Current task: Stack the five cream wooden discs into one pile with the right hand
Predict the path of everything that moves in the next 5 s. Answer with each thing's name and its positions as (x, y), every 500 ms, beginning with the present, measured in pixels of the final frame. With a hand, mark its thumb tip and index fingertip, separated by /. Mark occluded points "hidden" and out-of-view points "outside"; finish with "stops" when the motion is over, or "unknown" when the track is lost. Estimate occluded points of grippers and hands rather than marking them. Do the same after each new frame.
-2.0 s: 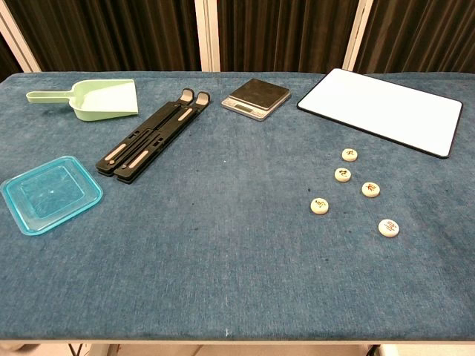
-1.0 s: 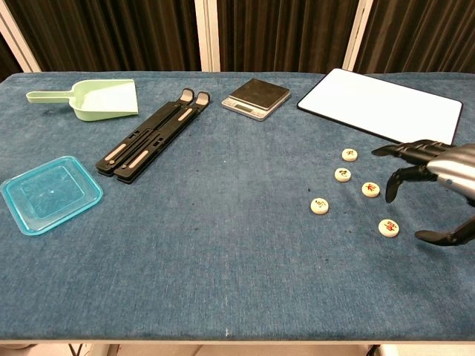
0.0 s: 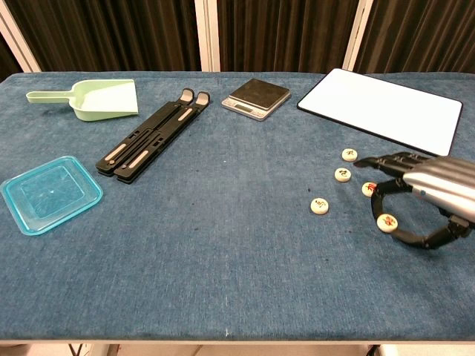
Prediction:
cream wooden disc with red character: (387, 223) (341, 194) (325, 199) (320, 201) stops
cream wooden disc with black character: (342, 175) (342, 175) (342, 175) (342, 175) (342, 175) (342, 175) (342, 174) (341, 170) (337, 172) (329, 192) (324, 192)
right robot hand: (393, 232)/(379, 217) (347, 202)/(333, 188) (330, 208)/(317, 194) (328, 208)/(311, 194) (343, 198)/(324, 179) (359, 186)/(342, 162) (349, 184)/(337, 166) (345, 178)/(336, 164) (342, 181)/(332, 167) (334, 200)/(323, 186) (330, 200)/(318, 186)

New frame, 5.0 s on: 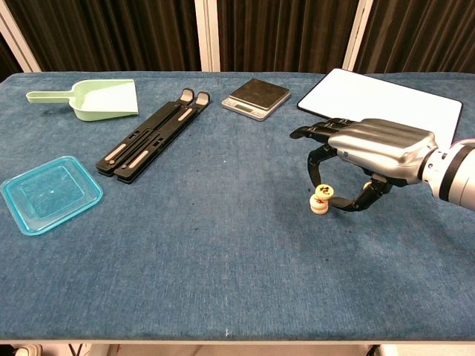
cream wooden disc with red character: (372, 189) (372, 189) (372, 189) (371, 186) (370, 182) (370, 182) (381, 193) (381, 193) (380, 184) (338, 177) (329, 186)
right robot hand: (330, 200)/(318, 186) (330, 201)/(314, 188) (352, 197)/(333, 179) (384, 194)/(366, 173) (381, 198)/(366, 178) (379, 195)/(365, 179) (392, 195)/(377, 178) (386, 199)/(372, 184) (381, 191)/(371, 178) (341, 187)/(329, 172) (330, 195)/(318, 181)

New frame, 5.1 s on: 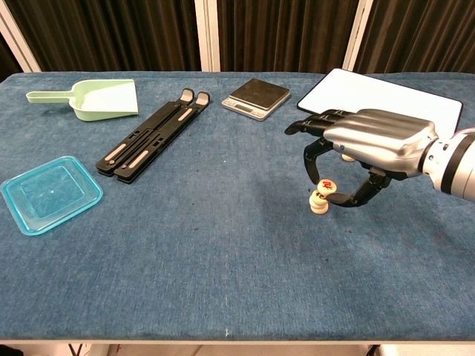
cream wooden disc with black character: (350, 155) hidden (350, 155) (350, 155) (349, 154) (348, 152) (349, 143) (337, 173) (325, 183) (324, 187) (322, 188)
right robot hand: (328, 197)/(316, 182) (326, 200)/(311, 186) (341, 179)/(321, 158) (358, 157)/(340, 136) (354, 159)/(342, 144) (351, 158)/(342, 147) (353, 151)/(341, 138) (344, 181)/(328, 168) (332, 192)/(316, 179) (331, 193)/(314, 180) (331, 188)/(308, 173)

